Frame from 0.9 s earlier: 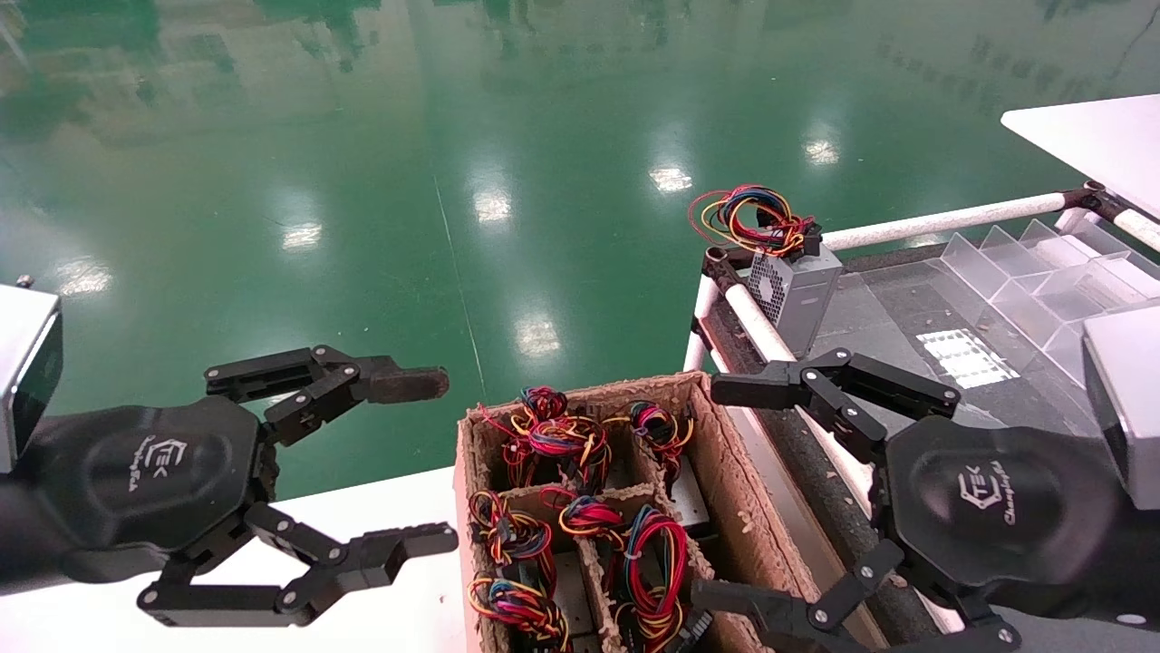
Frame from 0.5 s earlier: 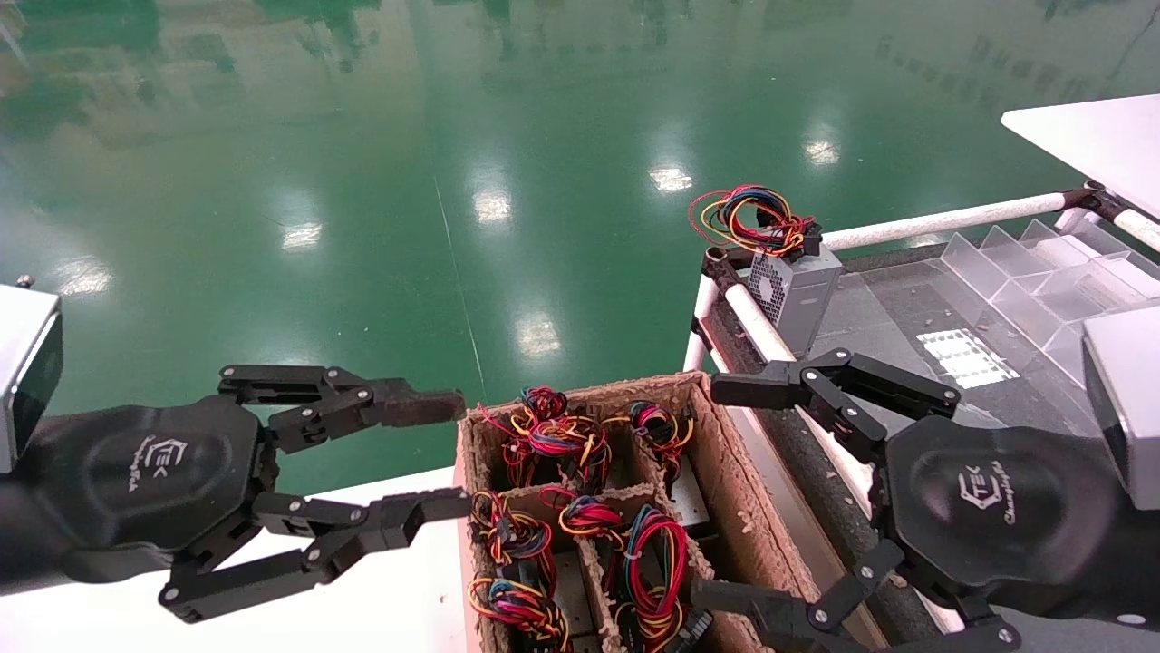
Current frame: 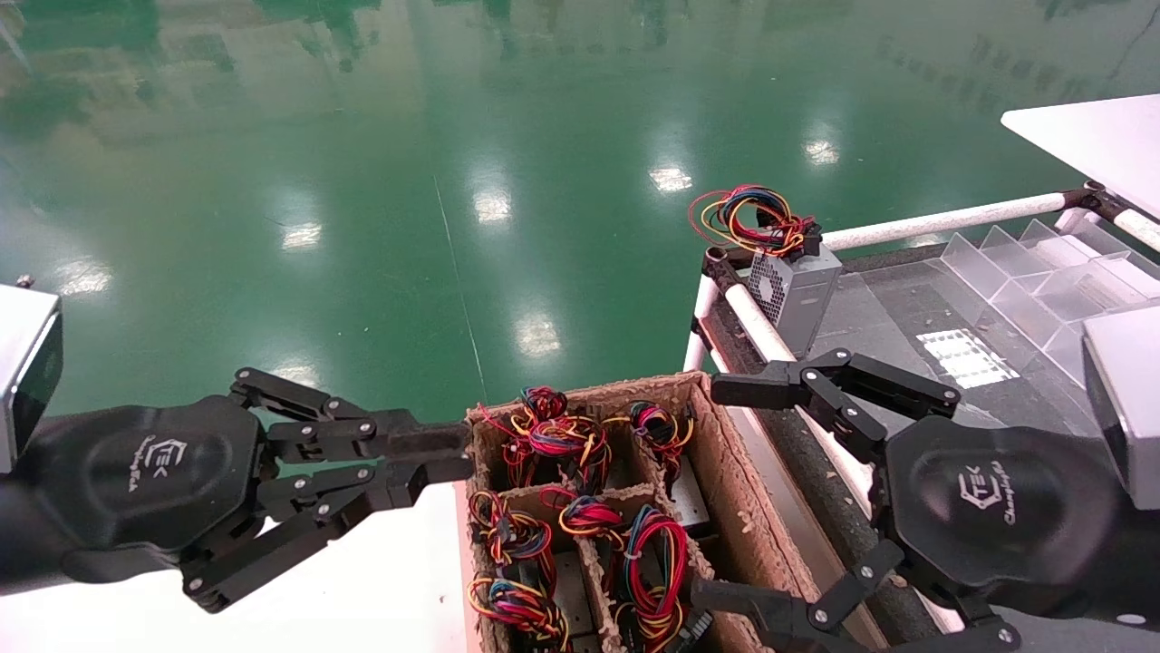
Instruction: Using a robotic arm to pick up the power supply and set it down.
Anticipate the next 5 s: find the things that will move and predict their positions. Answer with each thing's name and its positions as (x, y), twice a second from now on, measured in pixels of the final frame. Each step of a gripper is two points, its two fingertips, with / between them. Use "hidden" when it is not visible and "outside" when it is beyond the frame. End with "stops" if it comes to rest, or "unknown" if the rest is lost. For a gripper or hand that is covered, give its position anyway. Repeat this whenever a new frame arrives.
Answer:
gray power supply with colored cables: (683, 508) (683, 508) (683, 508) (683, 508) (683, 508) (683, 508) (683, 508) (683, 508) (681, 484) (697, 375) (763, 268)
robot's left gripper: (450, 407)/(449, 365) (452, 390)/(451, 381) (451, 399)/(450, 372) (442, 434)/(441, 343) (423, 470)/(423, 318) (413, 484)/(415, 310) stops
robot's right gripper: (705, 597)/(710, 438) (705, 597)/(710, 438) (705, 531)/(721, 403) (697, 484)/(723, 388) (672, 469)/(698, 396) (650, 468)/(673, 403) (647, 462)/(665, 410) (645, 447)/(654, 423) (658, 402)/(663, 391) (697, 262)/(703, 250) (755, 39)/(764, 25)

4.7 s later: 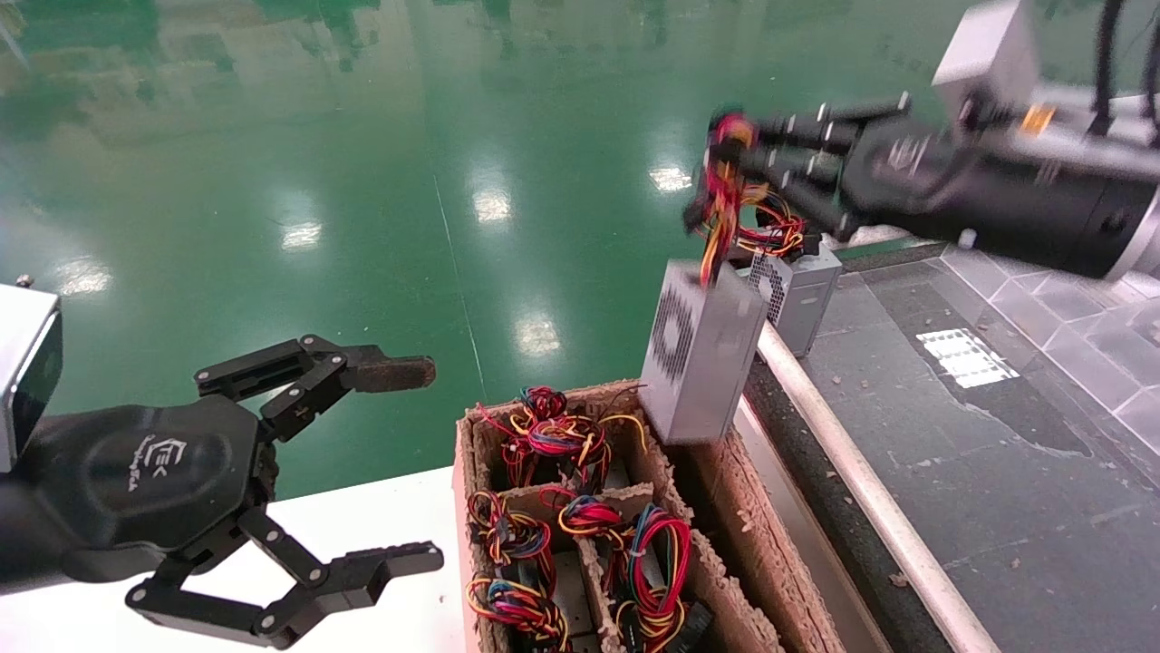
gray power supply with colored cables: (703, 332) (803, 225) (903, 118) (993, 225) (916, 299) (868, 302) (853, 274) (841, 259) stops
robot's right gripper: (716, 177)/(723, 164) outside outside (1058, 58)/(1072, 46) (965, 160)/(975, 151) (896, 174)/(905, 165) (868, 154)/(878, 146) (835, 159)/(843, 151) (804, 160)/(813, 151) (809, 168)/(817, 160) (821, 174)/(837, 158)

